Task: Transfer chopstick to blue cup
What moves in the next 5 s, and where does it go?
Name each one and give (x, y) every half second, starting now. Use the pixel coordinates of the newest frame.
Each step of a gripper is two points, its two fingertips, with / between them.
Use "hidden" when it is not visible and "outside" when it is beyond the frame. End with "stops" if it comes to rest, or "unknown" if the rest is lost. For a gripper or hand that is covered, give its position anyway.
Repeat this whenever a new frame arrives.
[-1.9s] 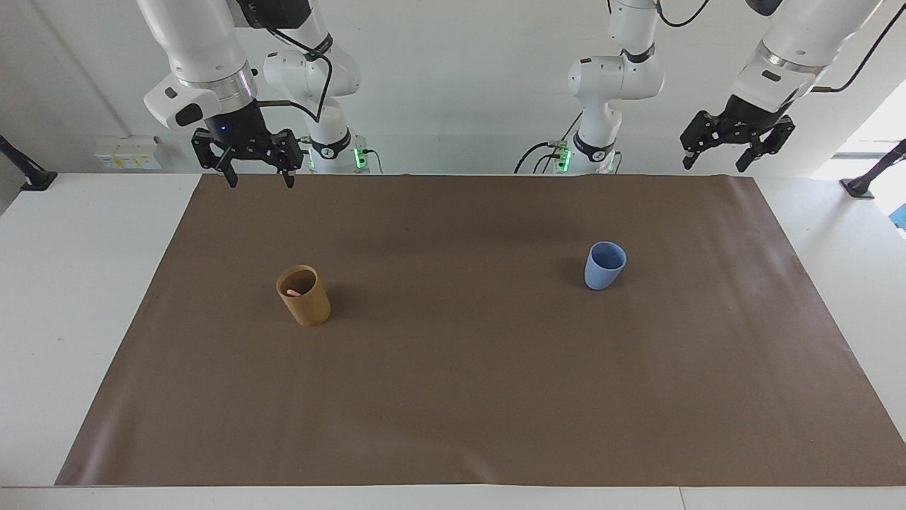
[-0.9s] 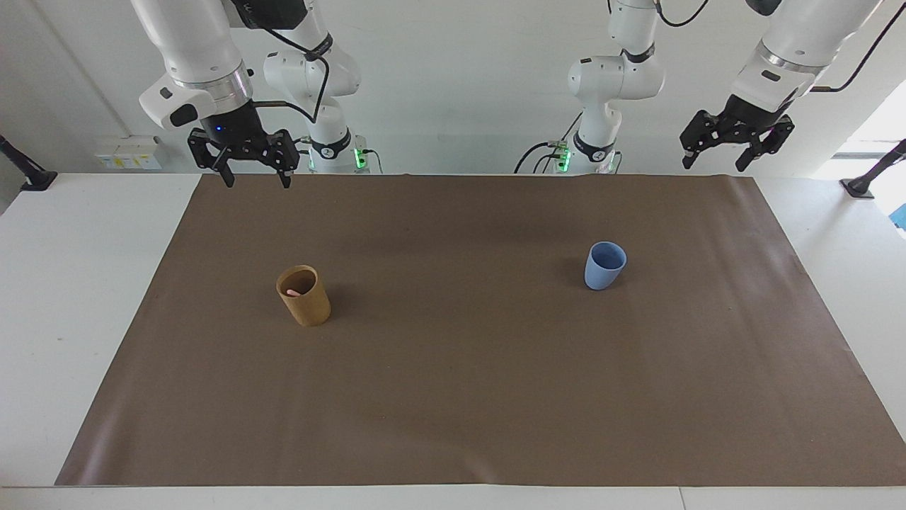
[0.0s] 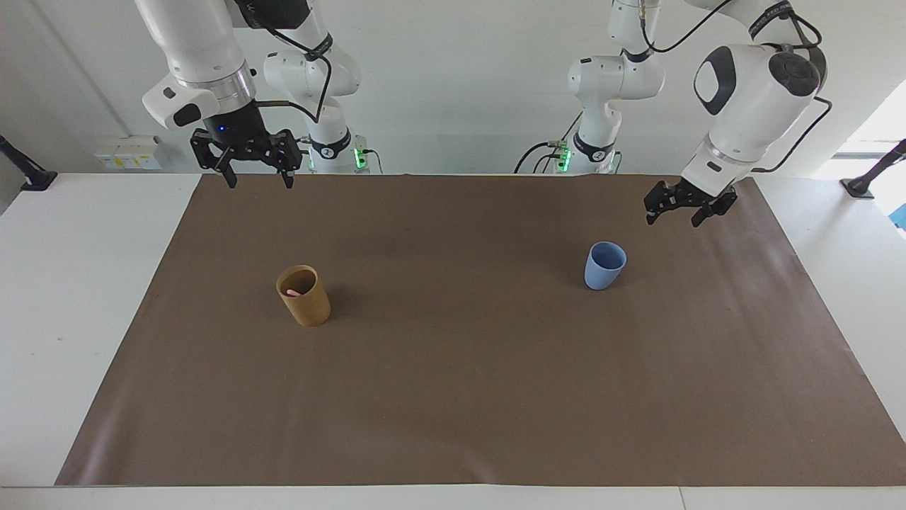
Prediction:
blue cup: (604, 265) (604, 265) (604, 265) (604, 265) (606, 267) (580, 262) (520, 256) (477, 257) (466, 259) stops
robot's left gripper: (652, 224)/(693, 225) (630, 249)/(667, 250) (620, 261)/(655, 261) (607, 269)/(634, 268) (619, 271)/(620, 271) (613, 264)/(615, 264) (532, 251)/(534, 251) (488, 260)/(490, 260) (476, 261)/(478, 261) (469, 263)/(498, 258) (551, 243)/(591, 237)
robot's right gripper: (236, 184)/(288, 185) (236, 184)/(289, 184) (237, 184)/(289, 184) (237, 182)/(289, 183) (236, 183)/(289, 183) (236, 182)/(288, 183) (233, 188)/(286, 189) (228, 189)/(281, 190) (225, 191)/(279, 193) (222, 211)/(276, 212) (235, 260)/(288, 254)

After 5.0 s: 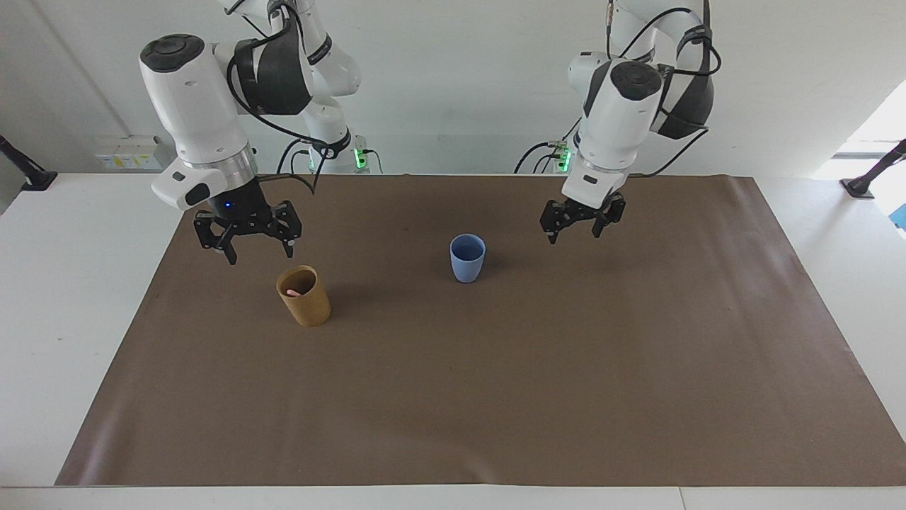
pink chopstick: (303, 300) (303, 300) (303, 300) (304, 298) (290, 268) (295, 244) (370, 224) (440, 216) (467, 231) (468, 253) (472, 260)
robot's left gripper: (551, 243)/(591, 237) (632, 236)/(673, 231) (680, 227)/(723, 227) (704, 195)/(752, 195) (704, 188)/(753, 189) stops
robot's right gripper: (235, 260)/(288, 254) (263, 299)/(311, 285) (278, 300)/(305, 292) (288, 297)/(292, 295) (271, 265)/(276, 264) (274, 227)/(279, 226) (363, 209)/(368, 207) (443, 203)/(447, 201) (480, 218)/(483, 216) (474, 229)/(479, 225) (461, 233)/(486, 214)

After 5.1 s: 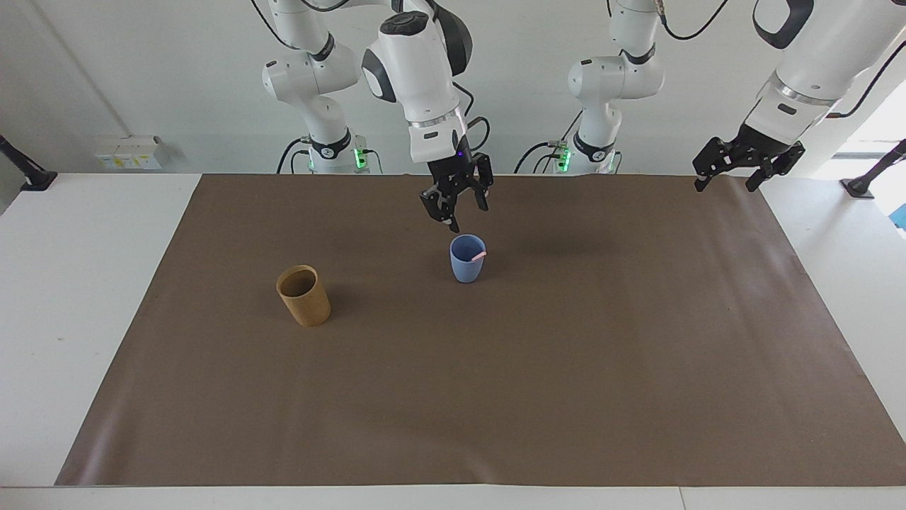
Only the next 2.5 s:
robot's right gripper: (457, 231)/(483, 212) (361, 191)/(407, 173) (293, 171)/(346, 168) (273, 166)/(323, 171) (261, 171)/(312, 175) (254, 177)/(304, 181)

